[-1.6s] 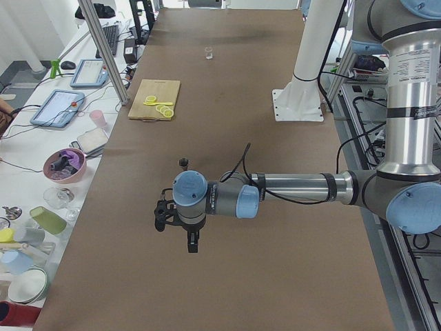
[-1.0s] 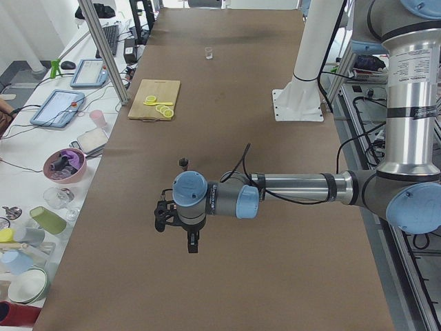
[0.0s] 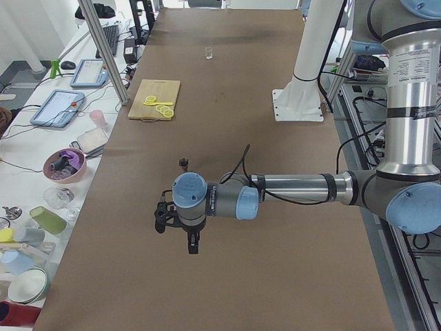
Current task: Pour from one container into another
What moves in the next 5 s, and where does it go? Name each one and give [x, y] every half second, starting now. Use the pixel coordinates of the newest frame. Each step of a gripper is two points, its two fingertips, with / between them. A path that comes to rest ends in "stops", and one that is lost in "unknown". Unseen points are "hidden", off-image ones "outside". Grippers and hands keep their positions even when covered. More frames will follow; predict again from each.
robot's left gripper: [195, 247]/[196, 222] [194, 247]/[195, 222] [195, 248]/[196, 222] [195, 249]/[196, 223] [195, 250]/[196, 224] [195, 251]/[196, 225] [193, 249]/[194, 223] [194, 247]/[195, 222] [198, 228]/[197, 203] [204, 191]/[200, 168] [206, 178]/[199, 157]
robot's right gripper: [219, 3]/outside [219, 3]/outside [218, 3]/outside [218, 3]/outside [218, 3]/outside [220, 9]/[216, 5] [218, 12]/[213, 9] [214, 13]/[209, 11] [214, 13]/[208, 11] [214, 12]/[208, 7] [214, 17]/[208, 12]

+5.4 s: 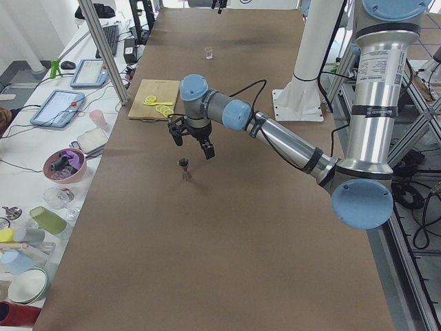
robot's left gripper: [208, 159]/[200, 142] [211, 150]/[205, 134] [212, 148]/[207, 132] [215, 156]/[211, 139] [212, 160]/[211, 144] [207, 157]/[207, 142] [197, 163]/[197, 149] [199, 161]/[197, 147] [205, 162]/[201, 146] [206, 165]/[203, 150] [205, 168]/[202, 154]
robot's right gripper: [219, 16]/[213, 12] [225, 19]/[219, 15] [223, 25]/[216, 21] [222, 32]/[214, 29] [218, 35]/[210, 33] [215, 40]/[206, 37] [219, 42]/[209, 40] [217, 43]/[207, 40] [216, 47]/[205, 42] [217, 49]/[207, 45] [218, 51]/[208, 47]

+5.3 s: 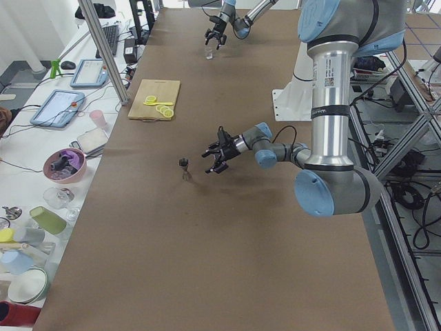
robot's left gripper: [205, 172]/[202, 157] [205, 175]/[202, 161] [202, 176]/[198, 161] [196, 176]/[192, 162] [193, 175]/[189, 160] [190, 176]/[186, 162] [186, 177]/[182, 163] stops

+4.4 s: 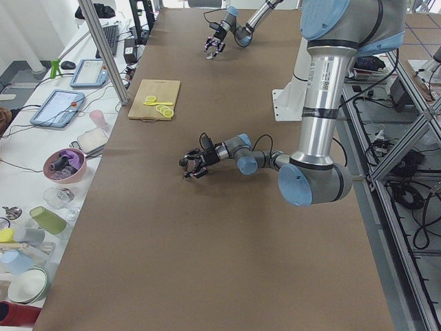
steel jigger: [185, 170] [185, 170] [185, 170] [185, 170] [185, 170] [185, 170] [185, 170] [185, 170] [185, 166] [186, 161] [187, 152]
small clear glass cup: [209, 53] [209, 53] [209, 53] [209, 53] [209, 53] [209, 53] [208, 52] [208, 51] [205, 48] [201, 44] [198, 41]
robot's left gripper: [184, 176]/[180, 162] [186, 177]/[182, 163] [187, 178]/[183, 164] [187, 179]/[183, 165] [187, 180]/[183, 167] [186, 179]/[182, 166] [184, 178]/[181, 169] [183, 178]/[181, 169] [183, 177]/[181, 169] [182, 172]/[181, 169] [184, 157]/[183, 154]
robot's right gripper: [214, 58]/[206, 54] [216, 58]/[207, 54] [216, 59]/[208, 55] [216, 59]/[207, 55] [215, 58]/[207, 54] [214, 59]/[206, 55] [211, 58]/[206, 55] [211, 56]/[206, 54] [209, 54]/[204, 52] [205, 50]/[199, 48] [201, 46]/[195, 45]

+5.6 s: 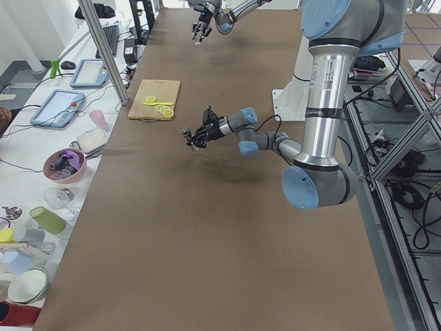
steel jigger: [189, 139] [185, 121] [180, 102] [178, 90] [179, 88] [181, 85] [187, 81] [194, 77] [198, 75] stops
robot's left gripper: [187, 145]/[188, 142] [176, 119]/[177, 117] [174, 100]/[176, 98] [172, 95]/[174, 93] [172, 92]/[174, 90] [176, 89]/[178, 87] [184, 86]/[187, 85] [192, 81]/[194, 80] [196, 76]/[200, 75] stops

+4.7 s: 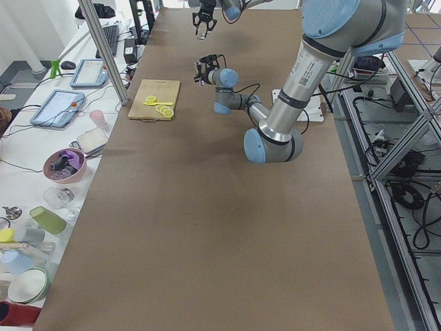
small clear glass cup: [201, 32] [202, 40] [203, 46] [202, 48] stops
robot's right gripper: [205, 40]/[197, 38] [204, 48]/[196, 45] [207, 51]/[198, 49] [206, 55]/[198, 52] stops

